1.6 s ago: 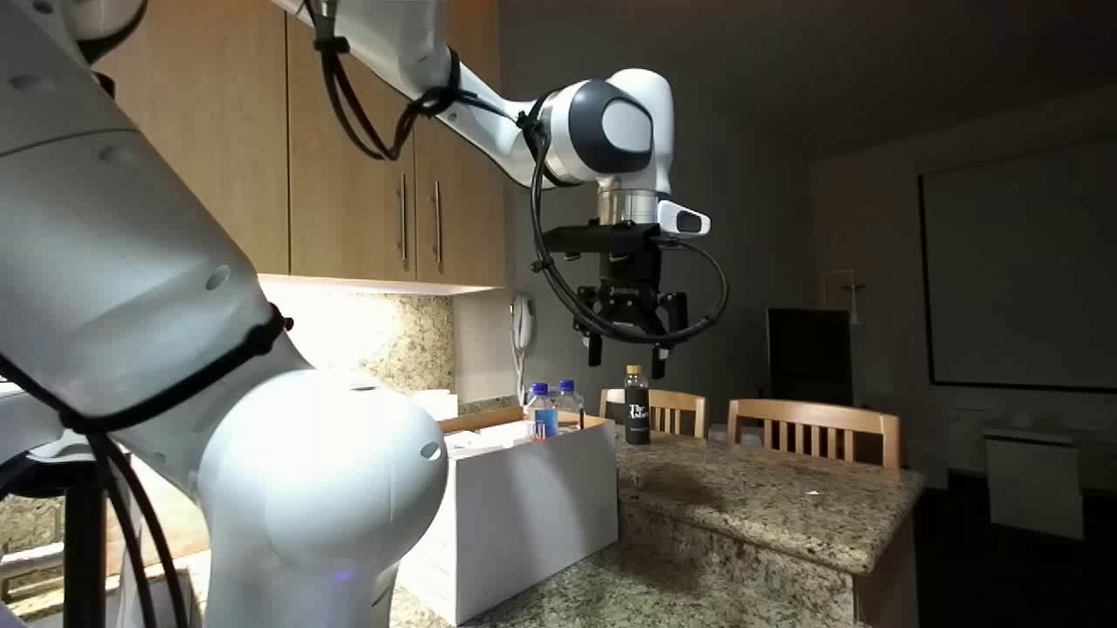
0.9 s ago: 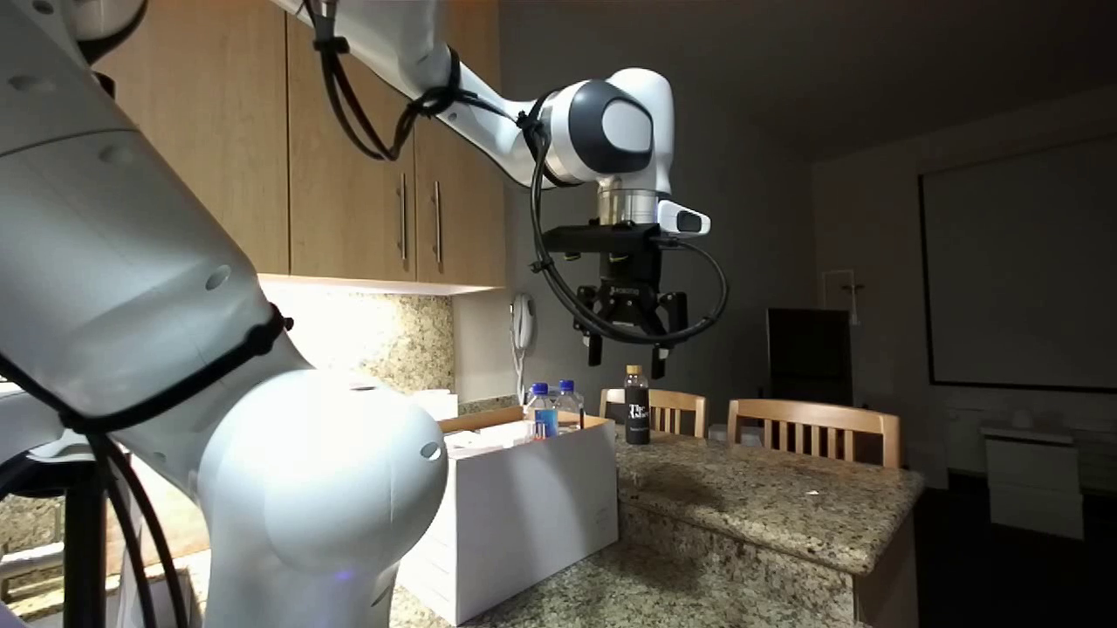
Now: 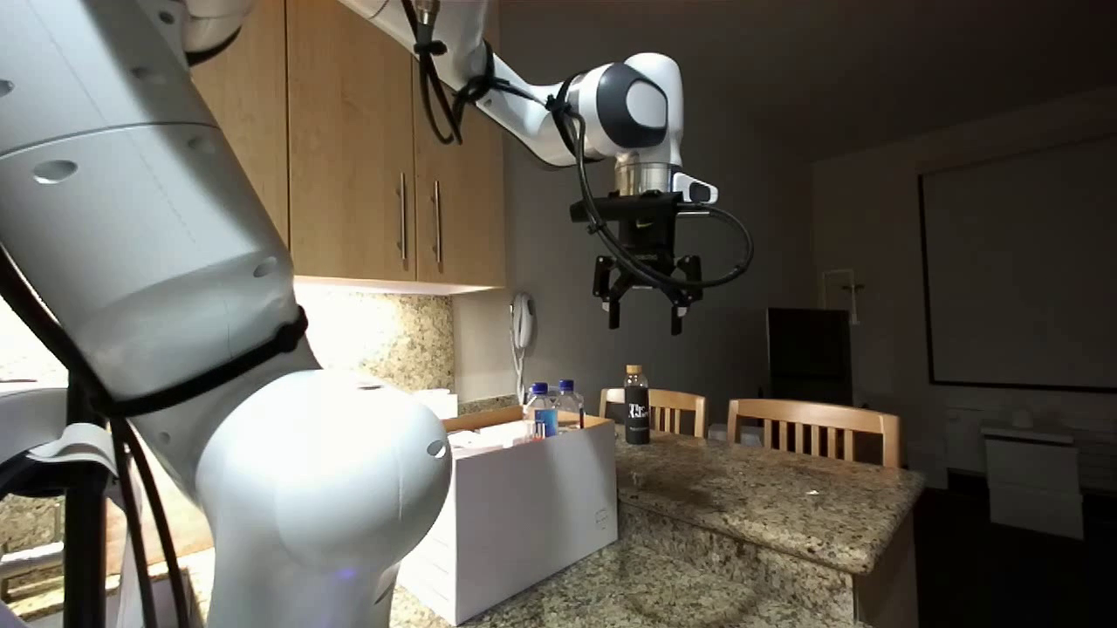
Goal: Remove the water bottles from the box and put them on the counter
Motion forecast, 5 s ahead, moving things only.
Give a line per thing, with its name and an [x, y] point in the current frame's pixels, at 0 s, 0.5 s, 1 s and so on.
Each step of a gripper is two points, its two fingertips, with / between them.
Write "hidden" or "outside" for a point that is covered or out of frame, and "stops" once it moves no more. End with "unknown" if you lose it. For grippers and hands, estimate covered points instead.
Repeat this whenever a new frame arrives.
clear water bottle with blue cap: [539, 431] [539, 431] [539, 431] [539, 431] [539, 431] [539, 431] [539, 431] [539, 431] [537, 431] [536, 431] [552, 411]
gripper: [675, 335]/[618, 330] [629, 323]/[578, 322] [565, 340]/[521, 339] [544, 383]/[503, 380] [564, 387]/[524, 388] [565, 373]/[524, 375] [556, 381]/[520, 382] [544, 391]/[528, 390] [551, 392]/[527, 391] [547, 393]/[532, 392] [562, 373]/[547, 373]

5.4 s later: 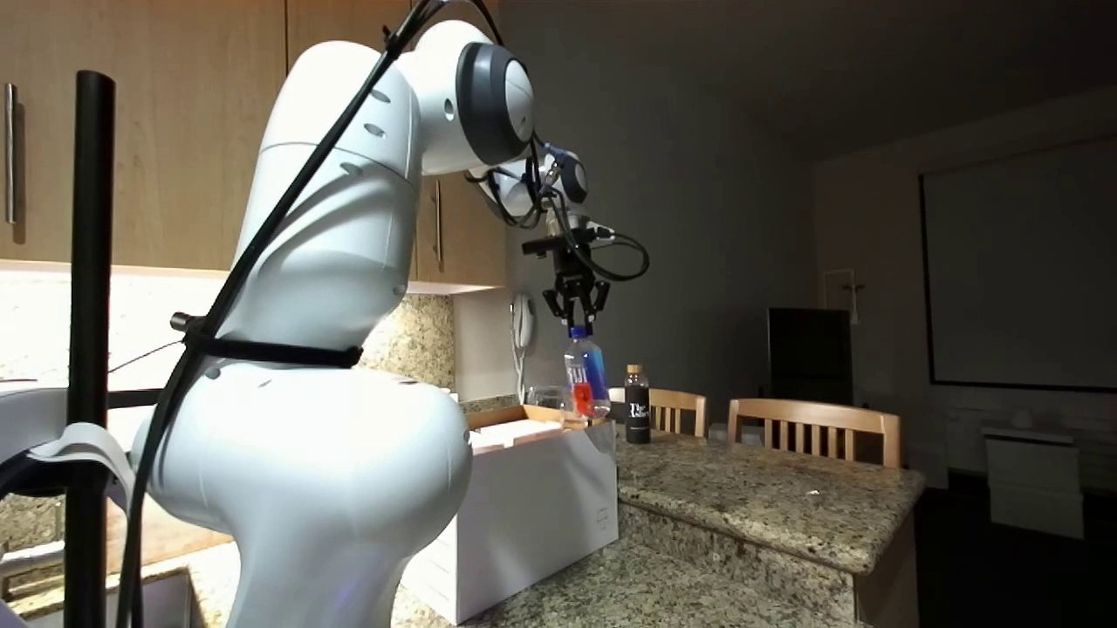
clear water bottle with blue cap: [586, 377] [629, 385] [645, 408] [659, 429] [672, 444] [678, 451] stops
gripper: [588, 337]/[573, 339] [632, 341]/[617, 343] [651, 364]/[636, 365] [660, 392]/[646, 392] [676, 408]/[662, 409] [679, 408]/[665, 408] [686, 403]/[656, 404] [690, 398]/[652, 401] [689, 392]/[652, 395] [652, 338]/[616, 341] [603, 347]/[567, 347]

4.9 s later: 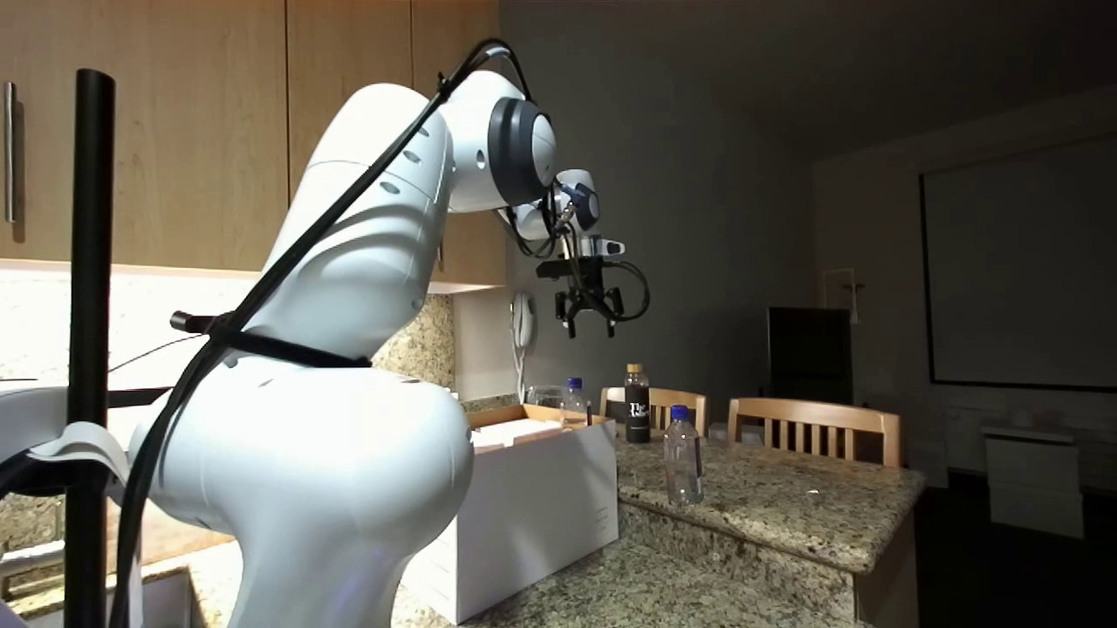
clear water bottle with blue cap: [574, 424] [574, 424] [574, 424] [574, 424] [574, 424] [574, 424] [574, 424] [575, 423] [579, 412] [598, 377] [632, 338]
gripper: [611, 338]/[576, 339] [594, 371]/[558, 371] [585, 390]/[557, 389] [577, 393]/[567, 393] [575, 393]/[569, 393] [587, 390]/[562, 390] [588, 389]/[563, 389] [582, 389]/[569, 389] [583, 386]/[570, 386] [601, 338]/[588, 340] [636, 293]/[623, 296]

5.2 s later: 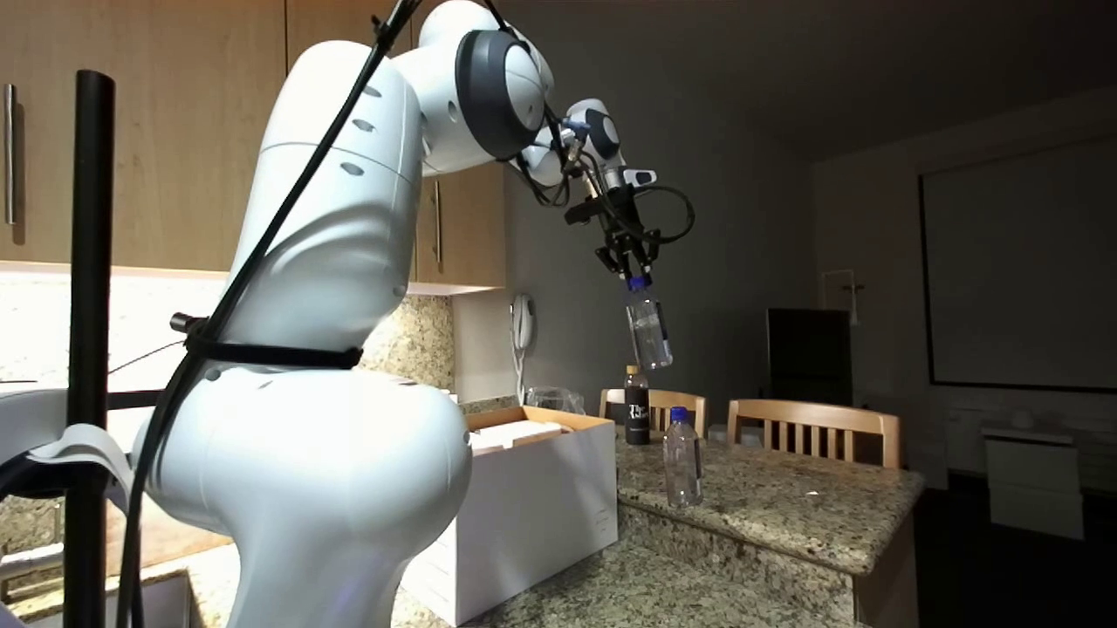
clear water bottle with blue cap: [648, 324] [665, 336] [682, 347] [712, 360] [728, 380] [738, 400] [740, 409] [737, 455] [742, 466] stops
gripper: [649, 284]/[636, 288] [651, 290]/[637, 294] [687, 306]/[672, 309] [722, 318]/[707, 319] [743, 343]/[728, 343] [751, 361]/[736, 360] [753, 369]/[739, 368] [752, 414]/[737, 412] [761, 422]/[746, 420] [763, 423]/[736, 418] [766, 395]/[727, 390]

